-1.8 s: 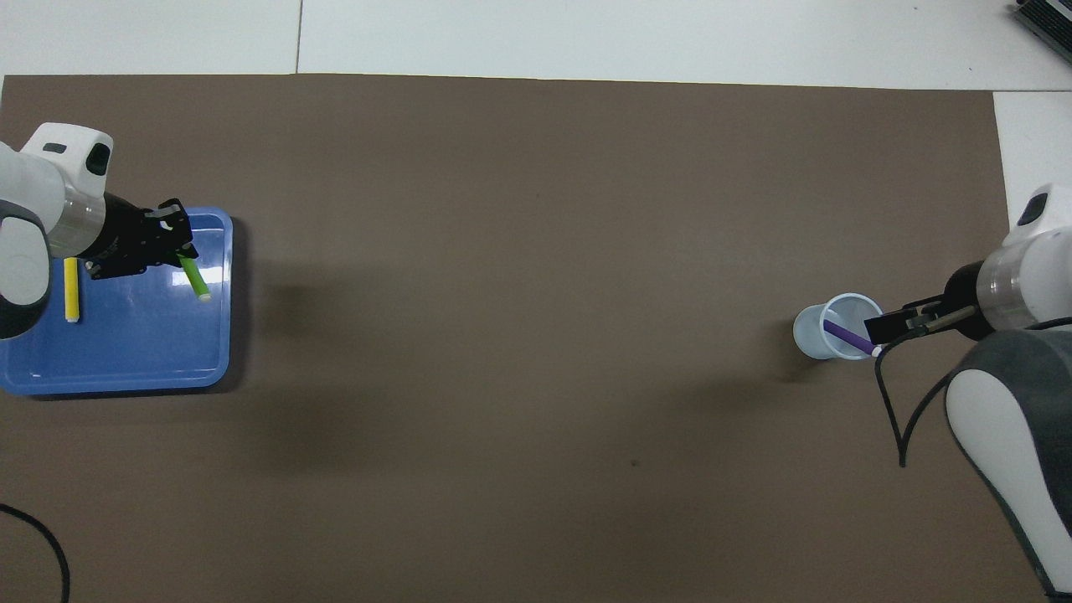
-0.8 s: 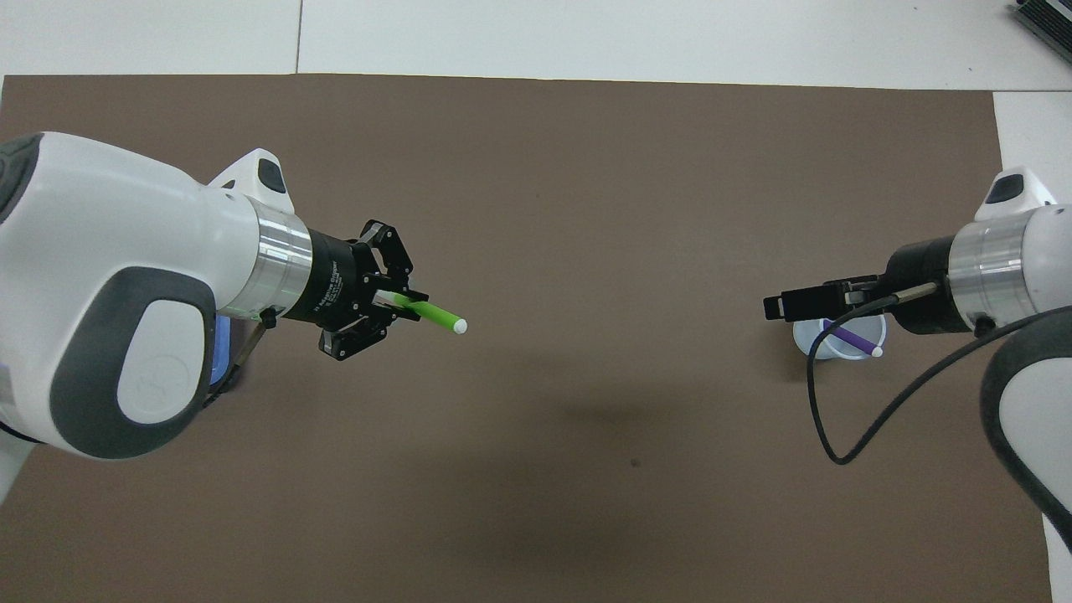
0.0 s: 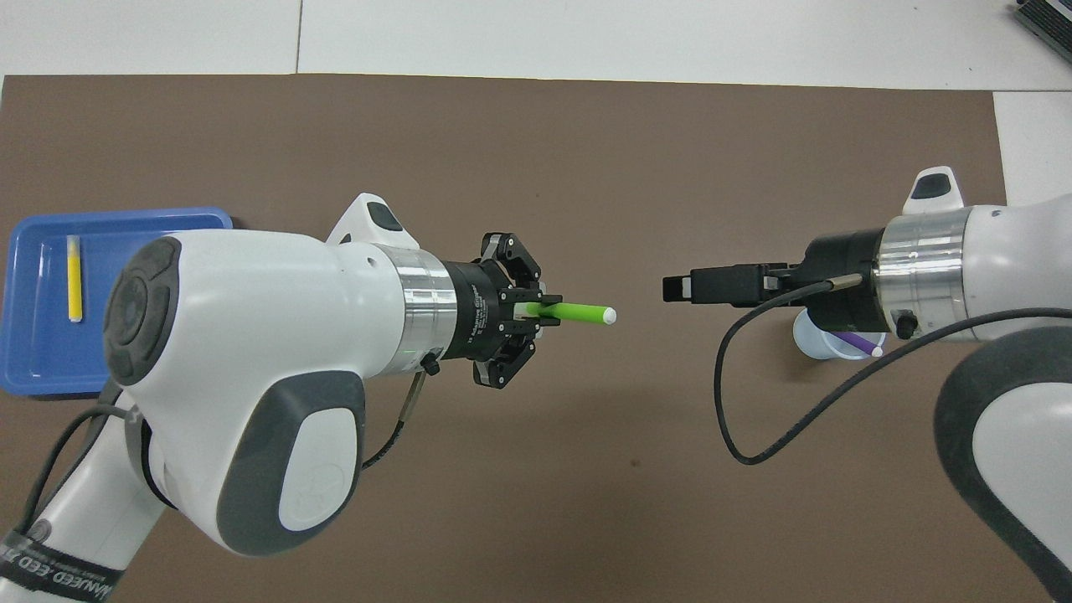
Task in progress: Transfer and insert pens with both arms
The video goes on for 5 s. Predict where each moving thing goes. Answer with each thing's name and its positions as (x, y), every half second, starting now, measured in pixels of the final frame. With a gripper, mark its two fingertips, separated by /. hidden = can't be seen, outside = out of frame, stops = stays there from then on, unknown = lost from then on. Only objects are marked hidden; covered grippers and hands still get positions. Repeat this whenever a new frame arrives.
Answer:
green pen: (565, 312) (588, 303) (596, 296) (597, 297) (601, 300) (603, 300) (606, 301) (619, 298) (678, 291) (754, 291) (826, 301)
robot's left gripper: (552, 298)/(551, 315) (572, 291)/(573, 308) (580, 283)/(582, 300) (580, 283)/(581, 300) (586, 288)/(588, 304) (586, 288)/(588, 305) (591, 290)/(593, 306) (582, 264)/(586, 340) (475, 278)/(447, 358) (280, 265)/(222, 318) (146, 272)/(69, 295)
robot's right gripper: (721, 296)/(667, 294) (686, 301)/(633, 298) (640, 304)/(599, 301) (631, 304)/(602, 302) (629, 294)/(612, 292) (628, 294)/(617, 293) (632, 295)/(620, 295) (647, 292)/(635, 292) (705, 284)/(692, 286) (783, 284)/(769, 285) (859, 292)/(844, 294)

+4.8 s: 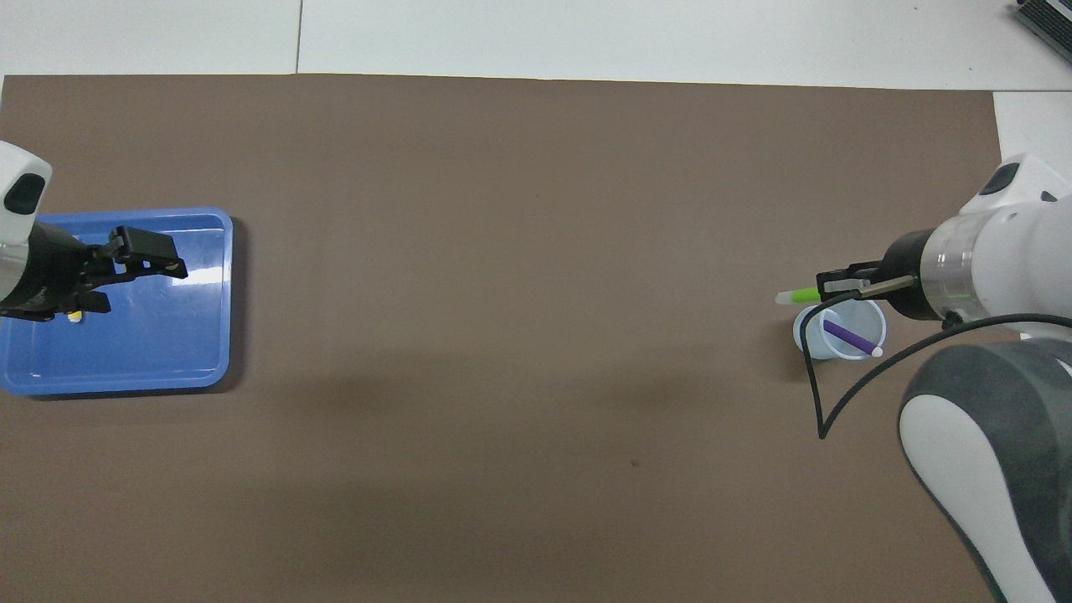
green pen: (807, 295) (862, 316) (867, 332) (870, 331) (860, 328) (849, 325) (839, 323) stops
robot's left gripper: (177, 268)/(105, 300) (95, 271)/(16, 280) (72, 271)/outside (73, 292)/(7, 293) (84, 300)/(20, 302) (91, 301)/(40, 303) (87, 301)/(48, 303) (79, 302)/(61, 302) (78, 303)/(66, 304) (77, 300)/(66, 302) (92, 305)/(81, 307)
robot's right gripper: (836, 286)/(821, 288) (893, 309)/(879, 311) (895, 322)/(880, 324) (905, 322)/(891, 324) (894, 322)/(880, 324) (880, 318)/(867, 320) (884, 318)/(852, 321) (906, 316)/(839, 322) (913, 315)/(845, 321) (930, 320)/(859, 326) (957, 322)/(880, 327)

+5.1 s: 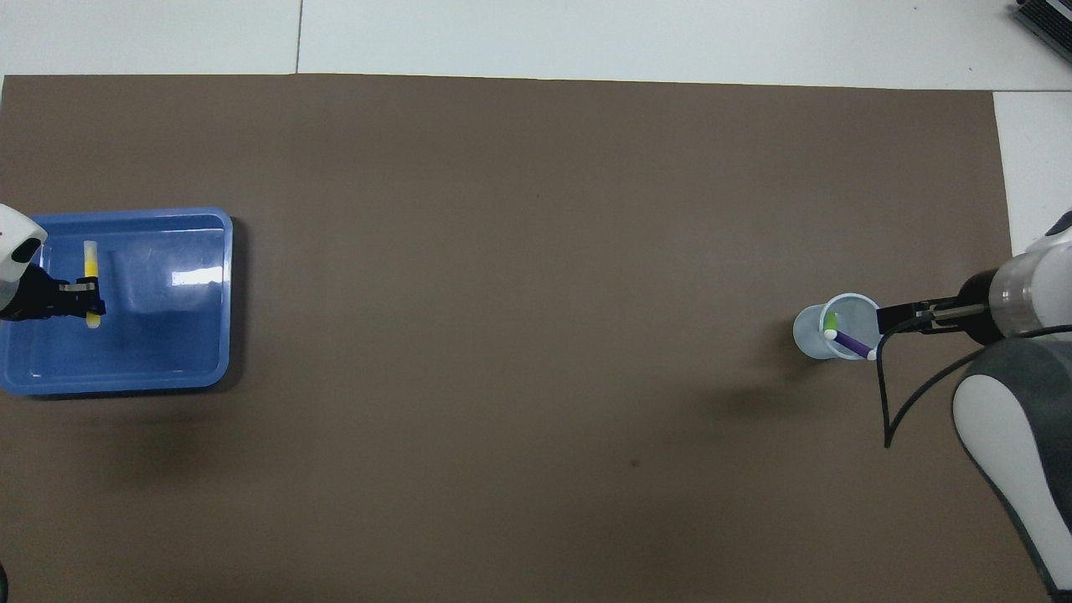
yellow pen: (92, 285) (164, 279) (223, 277) (289, 269) (364, 266) (488, 285) (583, 306) (629, 317) (670, 324) (687, 331) (688, 330)
robot's left gripper: (96, 306)/(85, 308) (185, 296)/(174, 302) (244, 283)/(237, 293) (285, 259)/(282, 272) (386, 256)/(385, 270) (501, 272)/(502, 286) (593, 293)/(596, 308) (637, 296)/(641, 312) (676, 305)/(681, 321) (691, 313)/(695, 330) (691, 312)/(695, 329)
robot's right gripper: (959, 323)/(883, 328) (987, 327)/(904, 332) (991, 331)/(906, 336) (963, 329)/(884, 328) (913, 330)/(839, 324) (865, 322)/(801, 310) (793, 317)/(730, 304) (763, 318)/(700, 307) (743, 317)/(685, 307) (736, 317)/(684, 308) (729, 317)/(685, 309)

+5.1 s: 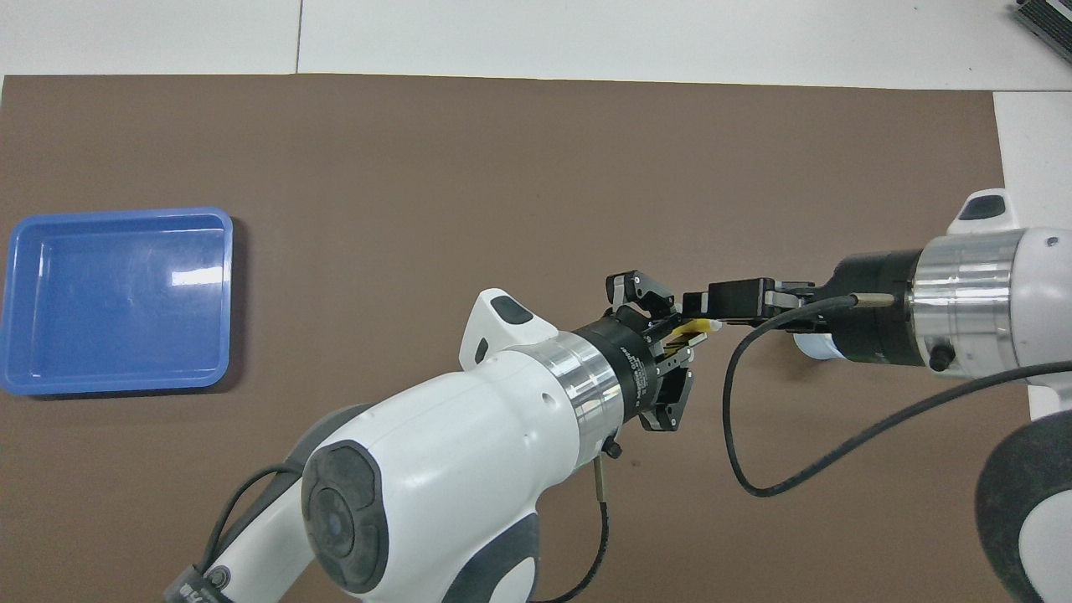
yellow pen: (688, 330) (688, 328) (687, 325) (685, 323) (685, 323) (682, 323) (676, 323) (679, 323) (724, 317) (792, 317) (850, 326)
robot's left gripper: (691, 312)/(696, 329) (692, 309)/(697, 326) (692, 306)/(697, 323) (690, 301)/(695, 318) (690, 301)/(695, 318) (690, 301)/(695, 318) (683, 276)/(705, 352) (650, 270)/(669, 362) (534, 231)/(540, 322) (339, 188)/(333, 276) (181, 218)/(147, 294)
robot's right gripper: (727, 317)/(686, 310) (721, 315)/(688, 310) (717, 312)/(687, 308) (709, 311)/(695, 309) (708, 311)/(696, 309) (708, 311)/(696, 309) (700, 317)/(687, 315) (708, 317)/(695, 316) (755, 310)/(741, 309) (827, 307)/(811, 307) (901, 313)/(884, 313)

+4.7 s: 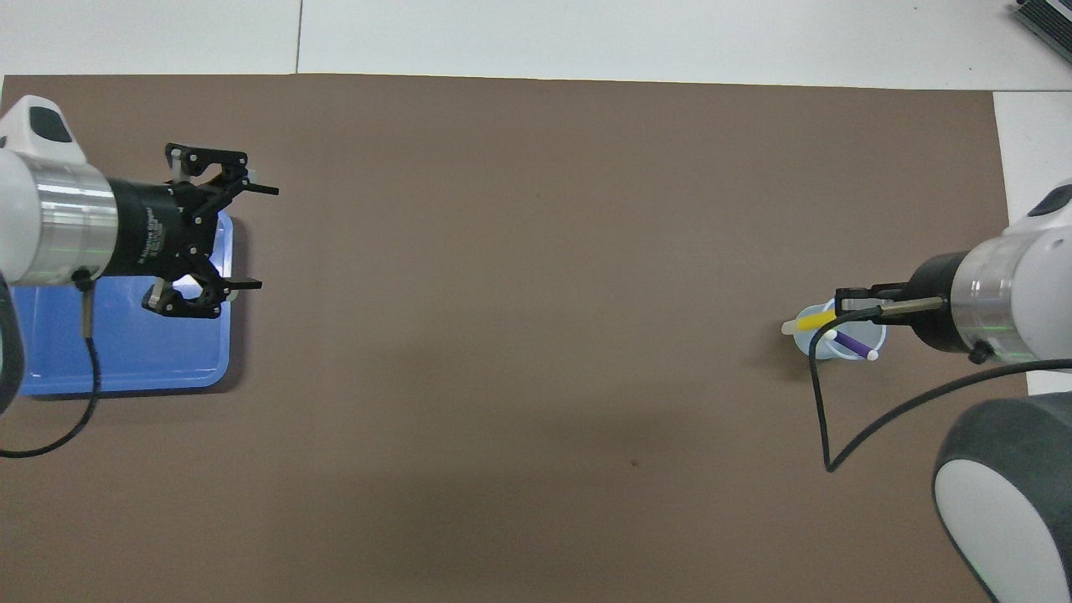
yellow pen: (819, 320) (871, 330) (898, 332) (896, 327) (884, 321) (867, 315) (856, 312) (842, 313) stops
robot's left gripper: (270, 191)/(257, 276) (161, 244)/(104, 308) (87, 273)/(7, 316) (100, 286)/(16, 314) (106, 291)/(21, 307) (91, 282)/outside stops
robot's right gripper: (854, 310)/(837, 310) (928, 317)/(911, 318) (936, 321)/(919, 322) (929, 318)/(913, 319) (914, 310)/(899, 311) (890, 303)/(876, 303) (880, 302)/(867, 303) (903, 304)/(852, 304) (926, 303)/(854, 303) (951, 294)/(876, 293) (980, 279)/(899, 277)

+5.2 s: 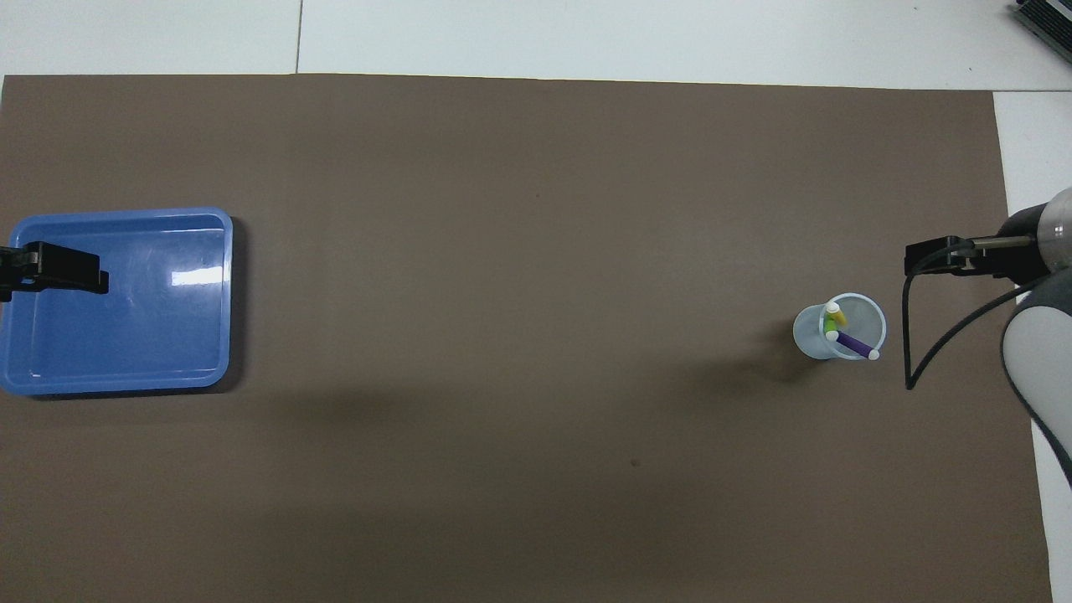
robot's right gripper: (991, 273)/(908, 271) (1006, 260)/(921, 257) (1009, 254)/(923, 251) (1013, 245)/(927, 242) (1016, 236)/(929, 234) (1046, 227)/(955, 224) (1059, 224)/(965, 220) (1062, 224)/(968, 220) (1060, 237)/(966, 233) outside/(978, 248) outside/(980, 252)

